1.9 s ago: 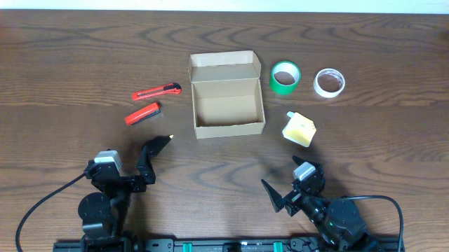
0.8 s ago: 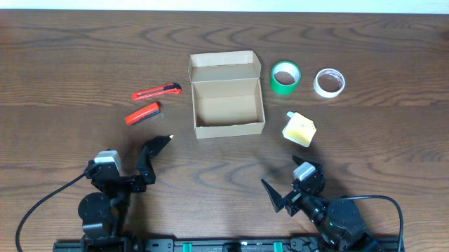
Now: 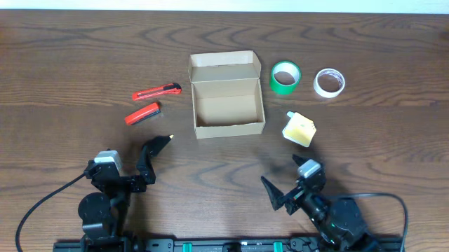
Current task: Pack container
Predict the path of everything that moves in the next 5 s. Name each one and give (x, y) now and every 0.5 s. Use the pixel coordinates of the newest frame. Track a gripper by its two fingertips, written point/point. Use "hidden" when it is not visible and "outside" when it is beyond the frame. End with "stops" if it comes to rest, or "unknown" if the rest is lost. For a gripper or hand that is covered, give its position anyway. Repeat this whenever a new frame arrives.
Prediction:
green tape roll: (285, 77) (285, 77) (285, 77) (285, 77) (285, 77) (287, 80) (265, 82) (226, 84) (215, 94) (215, 99) (208, 99)
robot's right gripper: (262, 177)/(291, 157) (274, 159)/(289, 154) (282, 127)/(313, 131) (283, 65)/(318, 69) (293, 75)/(322, 73) (297, 77)/(306, 75) (296, 57)/(296, 57) (240, 66)/(241, 65) (228, 89)/(228, 89) (230, 93)/(230, 93) (223, 93)/(223, 93)

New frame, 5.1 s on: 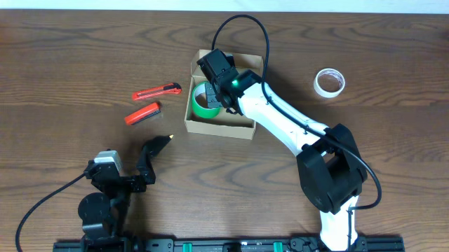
green tape roll: (206, 99) (212, 103) (213, 103) (216, 106) stops
white tape roll: (329, 83) (329, 83) (329, 83) (329, 83) (329, 83) (329, 83) (329, 83) (329, 83) (329, 84) (329, 77) (328, 48)
robot's right gripper: (222, 93)/(222, 93) (215, 97)/(234, 95) (228, 106)/(243, 104) (245, 117)/(258, 115) (248, 116)/(261, 115) (288, 73)/(307, 73) (318, 74)/(336, 74) (313, 79)/(327, 79) (312, 83)/(322, 83) (317, 85)/(317, 85) (290, 40)/(290, 40)

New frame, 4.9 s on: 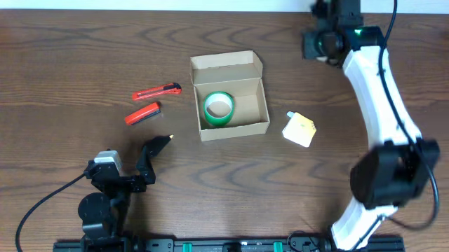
white tape roll: (328, 48) hidden (221, 102) (219, 105) (217, 108) (216, 108) stops
robot's right gripper: (309, 42)/(309, 42) (225, 81)/(225, 81) (207, 104)/(207, 104) (208, 110)/(208, 110) (205, 109)/(205, 109) (200, 112)/(210, 106) (201, 113)/(213, 106) (208, 105)/(226, 95) (222, 96)/(236, 91) (222, 104)/(232, 100) (225, 103)/(227, 102)

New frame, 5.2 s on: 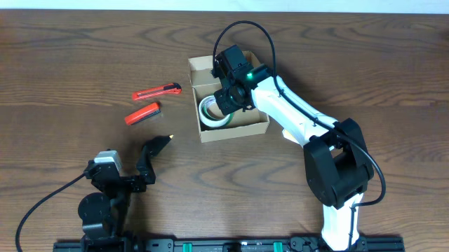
robot's right gripper: (226, 103)/(226, 103) (226, 103)/(226, 103) (229, 98)/(229, 98) (230, 96)/(235, 94) (226, 99)/(239, 93) (288, 65)/(324, 63) (297, 86)/(331, 87) (290, 118)/(315, 101) (288, 134)/(307, 111) (289, 138)/(307, 114) (288, 141)/(304, 120)

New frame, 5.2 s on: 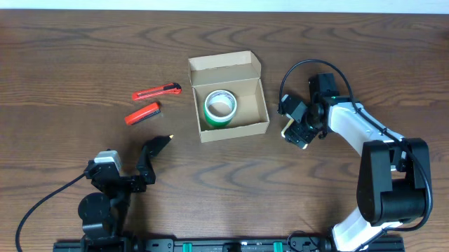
yellow sticky note pack: (298, 132) (276, 121) (249, 109) (222, 97) (221, 98) stops
robot's left gripper: (112, 149)/(147, 148) (112, 149)/(147, 148) (112, 149)/(147, 148) (112, 149)/(147, 148) (112, 149)/(147, 148) (112, 149)/(147, 148) (112, 149)/(147, 148) (112, 149)/(146, 147) (111, 147)/(145, 145) (91, 124)/(129, 117) (93, 74)/(130, 69)
robot's right gripper: (288, 138)/(303, 120) (287, 113)/(306, 99) (247, 65)/(270, 49) (208, 93)/(234, 85) (208, 96)/(233, 91) (204, 98)/(234, 93) (203, 76)/(239, 67) (284, 63)/(324, 61) (278, 76)/(316, 68) (268, 89)/(301, 74) (277, 113)/(307, 91)

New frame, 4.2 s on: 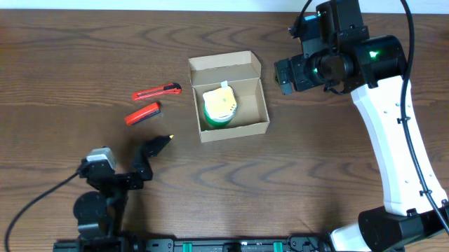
small red stapler: (142, 113) (142, 113) (142, 113) (142, 113) (142, 113) (141, 113) (142, 114) (143, 114) (158, 107) (194, 90) (231, 80)
robot's left gripper: (107, 146)/(142, 143) (88, 100)/(127, 93) (101, 72)/(137, 68) (108, 88)/(143, 95) (127, 98)/(156, 112) (132, 104)/(157, 118) (136, 109)/(156, 120) (142, 113)/(150, 117) (143, 107)/(147, 108) (161, 71)/(166, 71) (237, 77)/(242, 75)
robot's right gripper: (275, 78)/(311, 66) (269, 100)/(300, 82) (277, 117)/(307, 94) stops

